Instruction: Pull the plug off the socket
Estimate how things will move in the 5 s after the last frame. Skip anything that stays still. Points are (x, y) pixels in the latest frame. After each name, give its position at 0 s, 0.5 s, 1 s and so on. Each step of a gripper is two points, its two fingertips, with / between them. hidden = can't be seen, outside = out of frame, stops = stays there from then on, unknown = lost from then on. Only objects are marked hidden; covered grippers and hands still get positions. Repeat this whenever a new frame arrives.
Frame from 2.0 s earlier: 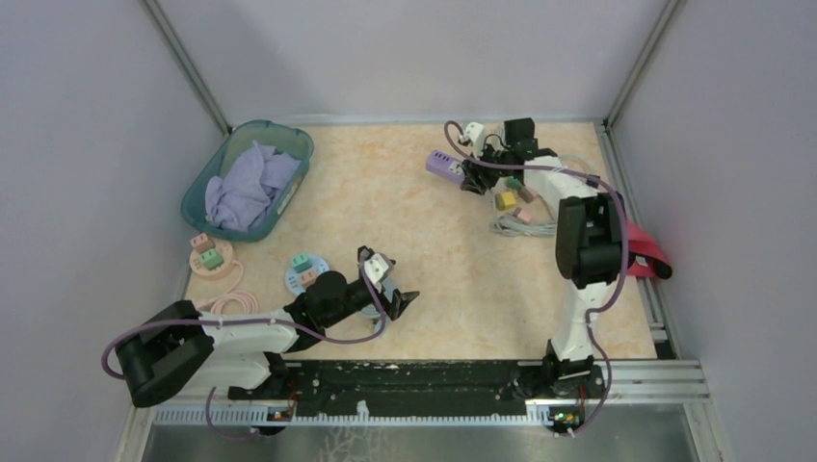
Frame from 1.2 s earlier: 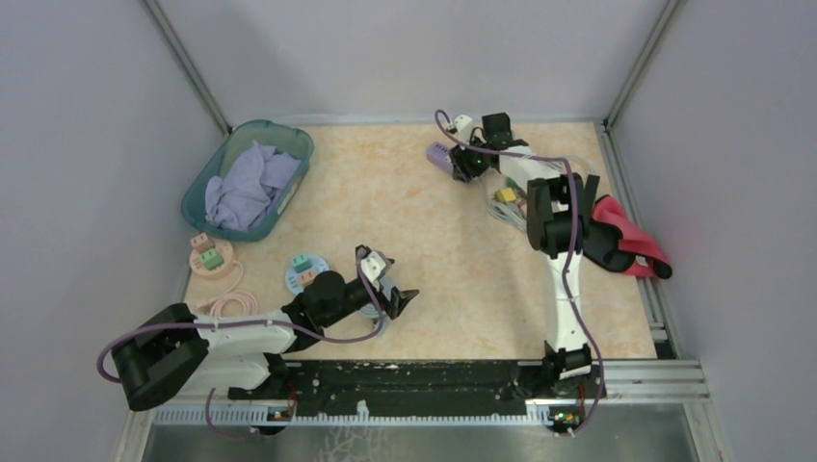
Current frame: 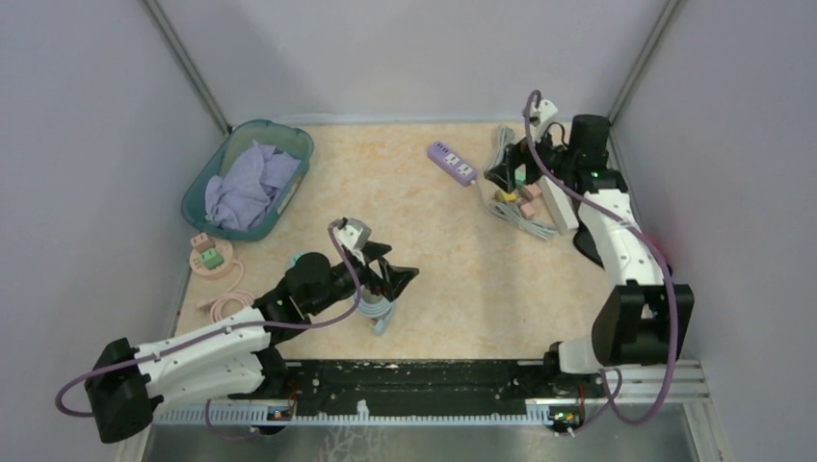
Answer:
round blue socket: (308, 276) hidden hidden (313, 278) (313, 278) (307, 278) (319, 275) (356, 269) (394, 264) (428, 279) (448, 290)
coiled blue cable: (373, 297) (373, 297) (373, 297) (373, 297) (373, 297) (368, 297) (371, 303) (386, 317) (400, 332) (401, 341) (401, 343)
teal plug: (300, 263) hidden hidden hidden hidden hidden hidden hidden (399, 252) (435, 269) (457, 281)
robot's left gripper: (391, 247)/(417, 268) (374, 234)/(406, 247) (347, 258)/(376, 249) (324, 274)/(355, 254) (300, 280)/(333, 261) (290, 292)/(316, 277) (292, 291)/(306, 281) (317, 276)/(333, 271) (376, 266)/(389, 273) (421, 275)/(427, 289) (434, 279)/(438, 294)
robot's right gripper: (485, 174)/(509, 155) (491, 198)/(511, 177) (490, 201)/(508, 181) stops

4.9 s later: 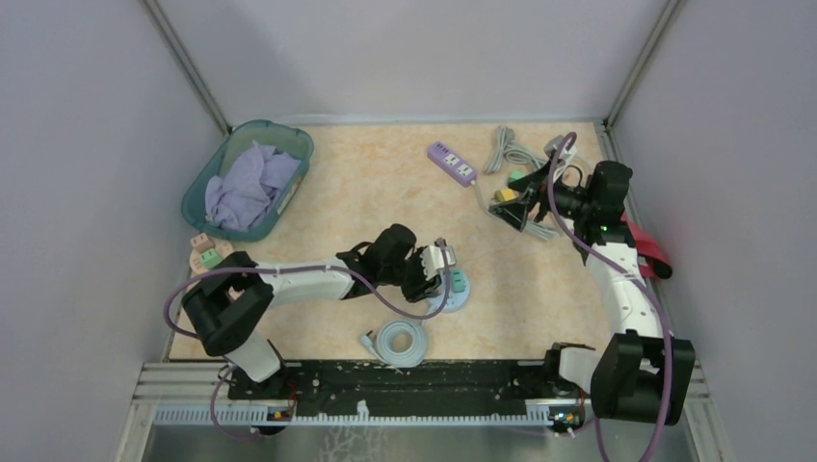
robot's left gripper: (434, 279)/(438, 294) (432, 278)/(437, 295) (427, 264)/(435, 287) (412, 257)/(426, 288) (401, 257)/(420, 289) (399, 264)/(417, 295) (397, 269)/(415, 300) (403, 273)/(419, 305) (419, 262)/(434, 295) (424, 262)/(435, 293) (433, 268)/(439, 290)
robot's right gripper: (490, 206)/(508, 184) (490, 207)/(508, 184) (490, 208)/(508, 185) (490, 209)/(507, 185) (487, 221)/(501, 193) (465, 278)/(460, 239) (457, 291)/(448, 261) (453, 286)/(448, 270) stops

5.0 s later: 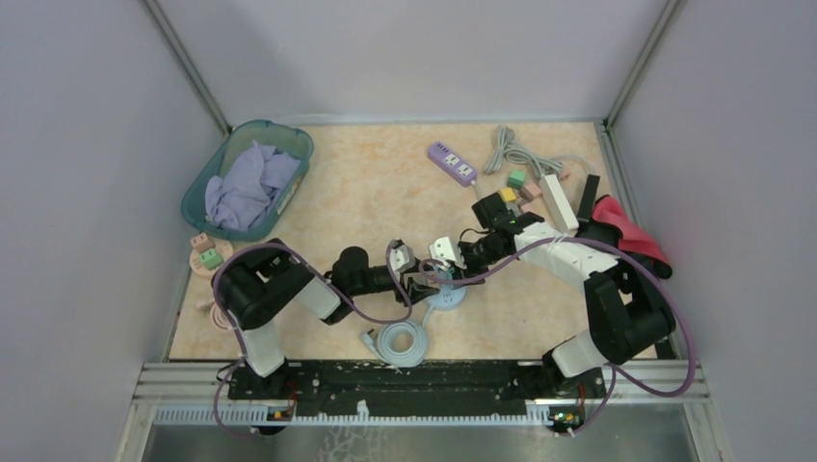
teal plug: (453, 277) (453, 277) (453, 277) (453, 277) (453, 277) (453, 277) (453, 277) (455, 278) (455, 278) (457, 266) (468, 246)
robot's right gripper: (453, 284)/(448, 271) (452, 284)/(448, 271) (451, 283)/(448, 269) (451, 285)/(447, 271) (451, 283)/(449, 269) (448, 285)/(445, 271) (454, 285)/(451, 271) (451, 286)/(448, 272) (450, 288)/(446, 273) (453, 274)/(450, 259) (465, 244)/(466, 230)

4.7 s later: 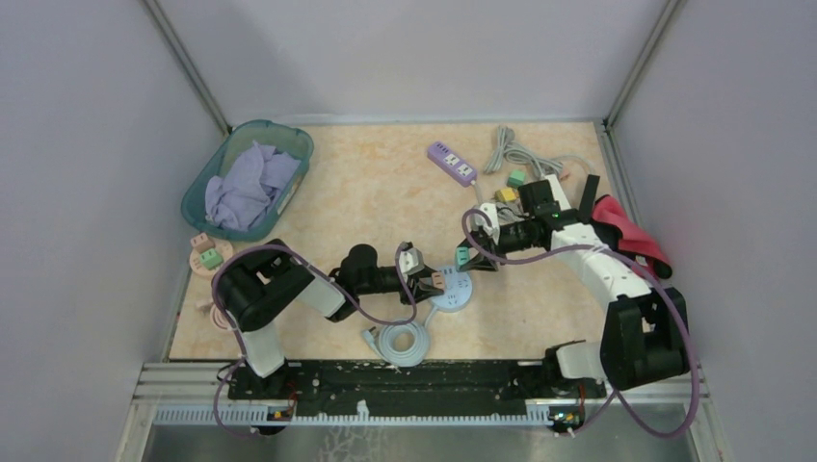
teal plug: (462, 257) (474, 236) (485, 215) hidden hidden hidden hidden hidden hidden (543, 205) (543, 205)
robot's left gripper: (439, 274)/(442, 289) (439, 274)/(442, 289) (439, 275)/(442, 289) (439, 275)/(442, 289) (438, 275)/(442, 289) (438, 274)/(442, 289) (439, 274)/(442, 288) (433, 263)/(442, 289) (413, 265)/(425, 291) (399, 267)/(414, 292) (396, 270)/(412, 294)
robot's right gripper: (459, 265)/(457, 250) (468, 238)/(470, 224) (477, 216)/(485, 206) (500, 198)/(512, 195) (523, 193)/(537, 193) (523, 193)/(548, 194) (498, 193)/(519, 184) (471, 238)/(479, 214) (462, 274)/(459, 241) (448, 299)/(438, 267) (437, 297)/(431, 272)

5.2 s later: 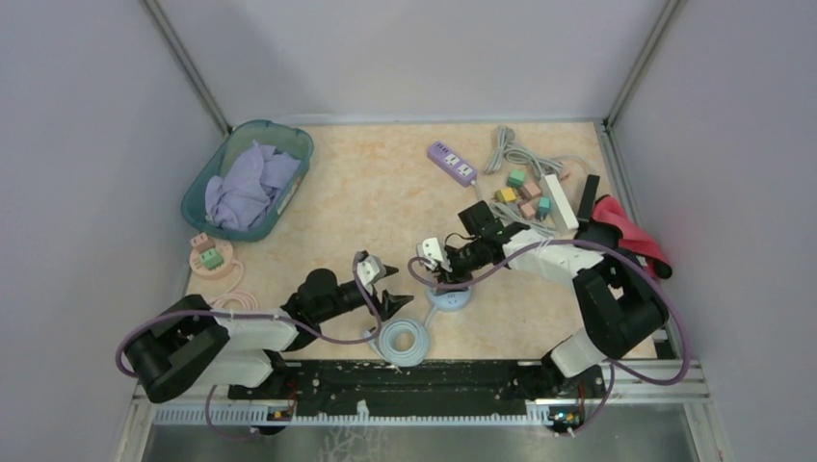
robot's left gripper: (399, 271)/(413, 296) (405, 267)/(421, 297) (402, 247)/(417, 259) (426, 269)/(435, 271) (435, 272)/(440, 272) (441, 274)/(443, 274) (439, 276)/(441, 275) stops

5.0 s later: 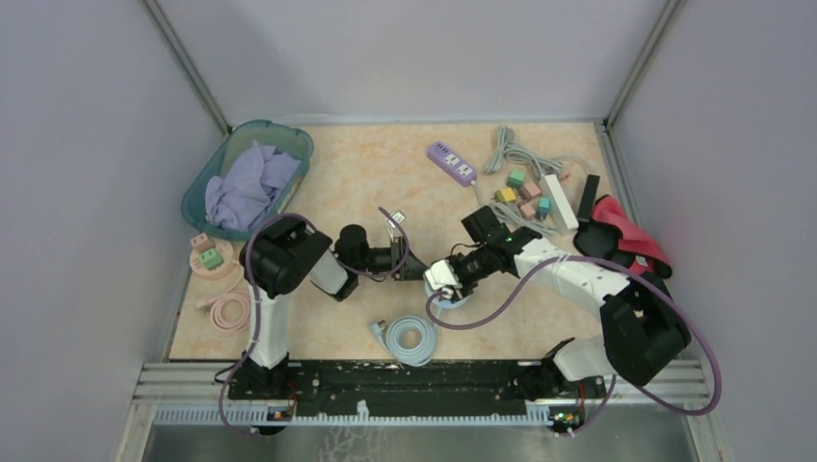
pink plug: (442, 285) (447, 283) (445, 284) (445, 276) (458, 244) hidden hidden hidden (541, 218) stops
robot's right gripper: (437, 298)/(429, 283) (443, 296)/(435, 281) (440, 299)/(432, 285) (444, 290)/(436, 274) (451, 263)/(448, 247) (489, 206)/(498, 198) (522, 184)/(536, 184) (528, 189)/(541, 191) (526, 193)/(548, 196) (526, 187)/(549, 190) (497, 185)/(516, 176)

